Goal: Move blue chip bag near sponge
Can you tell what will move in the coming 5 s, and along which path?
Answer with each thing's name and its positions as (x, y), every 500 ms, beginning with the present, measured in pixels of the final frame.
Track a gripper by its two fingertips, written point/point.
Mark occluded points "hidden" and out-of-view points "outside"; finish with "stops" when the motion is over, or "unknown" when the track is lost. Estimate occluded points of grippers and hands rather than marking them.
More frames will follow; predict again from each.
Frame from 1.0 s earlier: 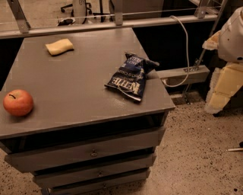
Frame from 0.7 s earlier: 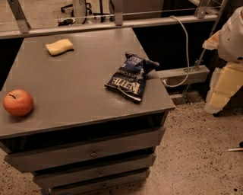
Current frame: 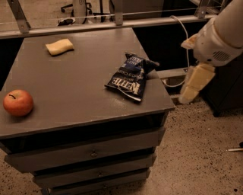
blue chip bag: (131, 77) (131, 77) (131, 77) (131, 77) (130, 72) (131, 67) (135, 58) (131, 58) (119, 50) (107, 38) (101, 35)
robot gripper with yellow fingers: (183, 101)/(182, 45) (162, 93)/(165, 44) (145, 88)/(153, 45) (136, 85)/(145, 50) (131, 78)/(139, 56) (134, 65)/(140, 51) (138, 53)/(143, 44) (134, 52)/(140, 43) (123, 45)/(128, 36) (111, 34)/(116, 26) (104, 30)/(109, 23)

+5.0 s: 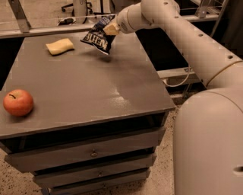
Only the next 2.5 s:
blue chip bag: (101, 35) (96, 36) (91, 40) (88, 43) stops
robot gripper with yellow fingers: (104, 30)/(109, 23) (100, 32)/(105, 25) (95, 35)/(100, 28) (90, 39)/(96, 29) (85, 43)/(93, 27) (88, 43)/(101, 21)

